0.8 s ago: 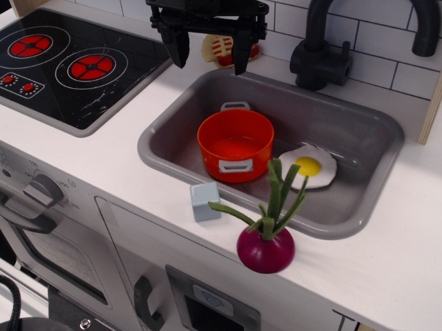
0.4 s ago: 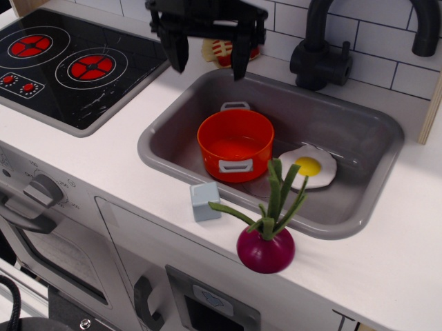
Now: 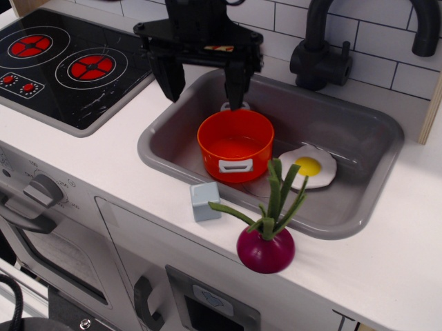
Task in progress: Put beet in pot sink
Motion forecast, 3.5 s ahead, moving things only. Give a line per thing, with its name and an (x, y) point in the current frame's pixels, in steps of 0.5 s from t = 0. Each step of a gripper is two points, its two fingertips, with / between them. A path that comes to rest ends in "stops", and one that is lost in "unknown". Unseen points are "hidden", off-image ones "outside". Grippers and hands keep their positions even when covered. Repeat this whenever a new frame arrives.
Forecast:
purple toy beet with green leaves: (267, 231) (267, 231) (267, 231) (267, 231) (278, 189) (266, 133) (255, 117) (236, 121)
black robot gripper: (173, 101)/(235, 110) (208, 147)/(276, 165) (224, 194)/(292, 222) (248, 223)/(291, 244) (266, 169)/(287, 177) (256, 108)/(269, 111) (249, 93)/(261, 95) (231, 97)/(243, 99)

